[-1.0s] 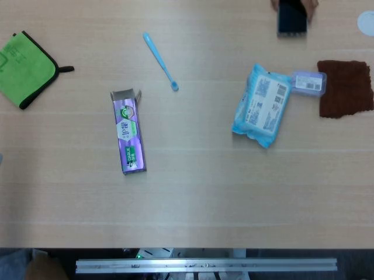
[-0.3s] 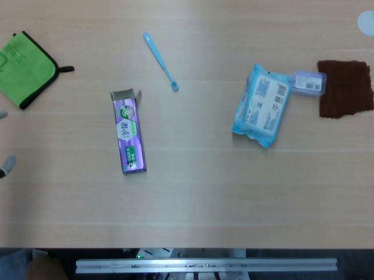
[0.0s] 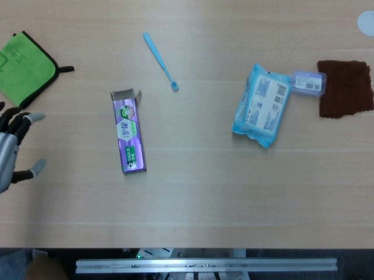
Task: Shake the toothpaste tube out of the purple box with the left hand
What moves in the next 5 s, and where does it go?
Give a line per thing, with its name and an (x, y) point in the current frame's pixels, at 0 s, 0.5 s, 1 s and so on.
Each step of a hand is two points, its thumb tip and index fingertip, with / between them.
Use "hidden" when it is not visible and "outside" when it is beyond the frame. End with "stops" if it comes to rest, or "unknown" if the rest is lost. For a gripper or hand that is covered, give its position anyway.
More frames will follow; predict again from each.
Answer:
purple toothpaste box: (129, 132) (129, 132) (129, 132) (129, 132) (127, 129) (123, 125) (121, 127) (122, 127) (124, 121) (128, 115) (143, 116)
toothpaste tube: hidden hidden hidden hidden hidden hidden hidden hidden hidden (141, 117) (217, 131)
left robot hand: (44, 160)/(44, 116) (99, 167)/(109, 110) (144, 170)/(165, 116) (160, 166)/(178, 114) (141, 160)/(154, 107) (108, 155)/(117, 101) (100, 156)/(105, 107) (101, 152)/(104, 118) (102, 141)/(111, 110) (112, 131)/(127, 104) (131, 132)/(147, 106)

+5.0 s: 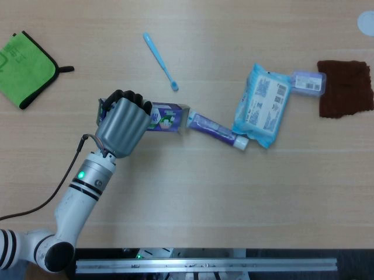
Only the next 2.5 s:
purple toothpaste box: (143, 116) (144, 120) (138, 125) (129, 135) stops
toothpaste tube: (217, 131) (228, 134) stops
left robot hand: (131, 132)/(147, 106) (129, 136)/(143, 107) (112, 147)/(123, 113) (103, 151)/(116, 110) (89, 141)/(94, 88) (43, 145)/(32, 92)

